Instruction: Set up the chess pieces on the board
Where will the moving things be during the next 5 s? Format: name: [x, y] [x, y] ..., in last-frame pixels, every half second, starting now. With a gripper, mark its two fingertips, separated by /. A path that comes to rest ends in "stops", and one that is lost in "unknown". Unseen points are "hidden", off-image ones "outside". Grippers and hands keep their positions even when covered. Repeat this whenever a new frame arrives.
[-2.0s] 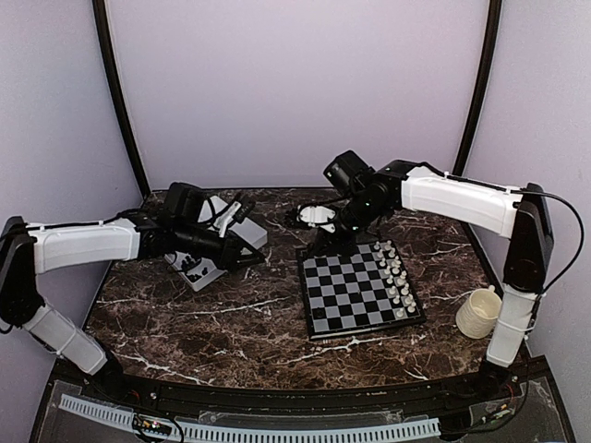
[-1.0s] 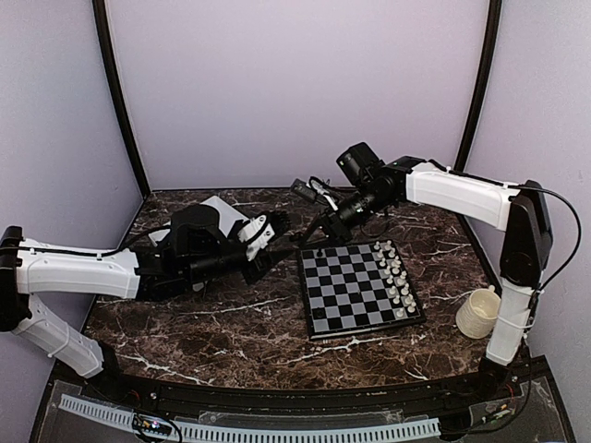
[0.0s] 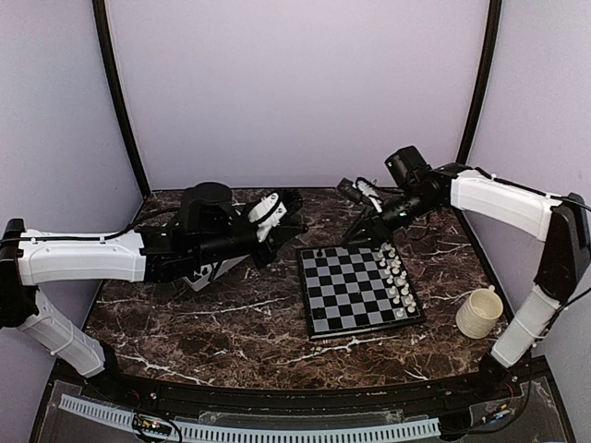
black chess piece: [304, 227] [314, 263] [318, 266] [318, 274] [314, 280] stops
left gripper: [304, 230]/[302, 225] [313, 265]/[317, 261] [316, 267]/[321, 263] [315, 273]/[320, 269] [310, 278]/[317, 274] [308, 278]/[316, 273] [305, 267]/[313, 262] [298, 244]/[305, 239] [287, 224]/[294, 219] [203, 241]/[218, 239] [184, 253]/[202, 251]
right gripper: [343, 240]/[349, 246] [403, 238]/[409, 245] [404, 238]/[411, 244] [404, 239]/[410, 245] [404, 239]/[410, 246] [404, 239]/[410, 246] [404, 236]/[410, 242] [404, 228]/[410, 234] [404, 222]/[410, 227] [401, 224]/[408, 229] [399, 227]/[405, 232]

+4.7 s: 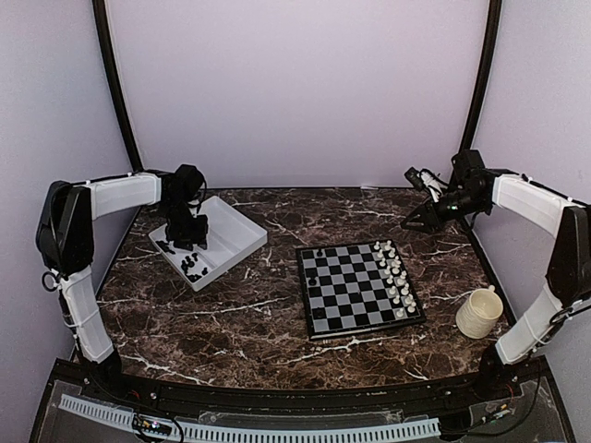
black chess piece: [190, 262] [190, 262] [190, 262] [190, 262] [190, 262] [189, 256] [214, 257] [252, 256] [289, 256] [297, 256] [297, 256]
left gripper: [187, 250]/[204, 248] [182, 254]/[200, 252] [182, 260]/[198, 257] [183, 267]/[196, 262] [183, 268]/[195, 264] [185, 259]/[194, 258] [214, 260]/[219, 258] [251, 261]/[254, 258] [288, 262]/[290, 258] [297, 264]/[298, 261] [297, 265]/[298, 261]
right gripper: [401, 224]/[407, 230] [398, 228]/[404, 233] [396, 229]/[403, 234] [395, 230]/[402, 234] [393, 230]/[400, 236] [389, 232]/[396, 238] [376, 215]/[382, 221] [338, 226]/[342, 232] [299, 237]/[303, 243] [290, 241]/[294, 249] [294, 243]/[298, 249]

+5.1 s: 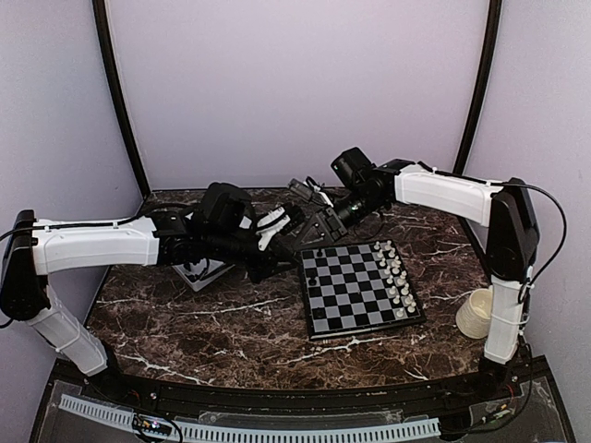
black chess piece: [297, 256] [297, 256] [299, 251] [320, 258] [324, 277] [310, 259] [310, 269] [312, 275] stops
left gripper: [297, 265]/[298, 261] [296, 267]/[298, 262] [294, 271]/[290, 264] [282, 262]/[284, 258] [260, 240]/[264, 234] [260, 239]/[263, 234] [260, 239]/[263, 234] [261, 240]/[264, 234] stops
right gripper: [295, 244]/[298, 249] [295, 245]/[298, 249] [299, 244]/[302, 247] [319, 251]/[323, 255] [321, 270]/[326, 273] [307, 252]/[312, 255] [307, 261]/[312, 263] [309, 267]/[314, 270] [310, 270]/[314, 273] stops

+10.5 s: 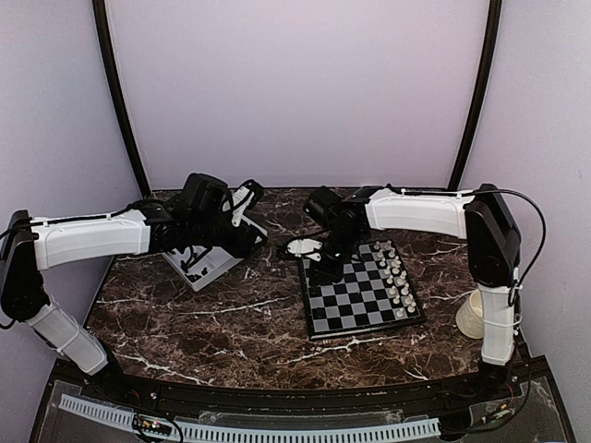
left gripper: [263, 244]/[267, 238] [263, 244]/[267, 238] [263, 244]/[267, 238] [198, 233]/[210, 233] [184, 244]/[198, 243] [180, 259]/[195, 257] [176, 271]/[192, 269] stops
right gripper: [310, 281]/[317, 283] [310, 281]/[319, 286] [309, 268]/[319, 273] [365, 238]/[375, 244] [370, 234]/[380, 240] [365, 235]/[375, 241] [360, 236]/[370, 242] stops

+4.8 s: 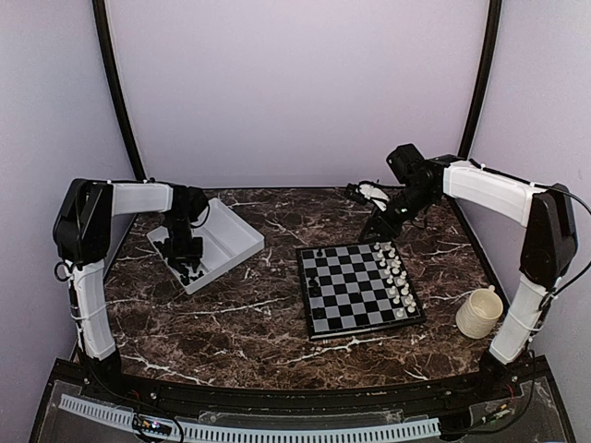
black chess piece: [183, 269] [183, 269] [186, 269] [186, 269] [186, 269] [182, 260] [187, 238] [245, 222] [267, 225] [271, 230] [270, 234]
left gripper: [179, 271]/[196, 270] [179, 274]/[194, 273] [183, 272]/[198, 270] [183, 275]/[196, 274] [185, 275]/[194, 274] [181, 264]/[188, 263] [184, 245]/[190, 243] [242, 237]/[243, 232] [265, 241]/[264, 236] [269, 245]/[268, 241] [269, 247]/[268, 243]
right gripper: [360, 236]/[370, 242] [359, 238]/[369, 243] [359, 238]/[369, 243] [359, 239]/[369, 244] [358, 240]/[368, 245] [355, 236]/[364, 241] [347, 228]/[354, 232] [311, 221]/[316, 227] [286, 220]/[291, 226] [274, 220]/[280, 225] [272, 222]/[276, 227]

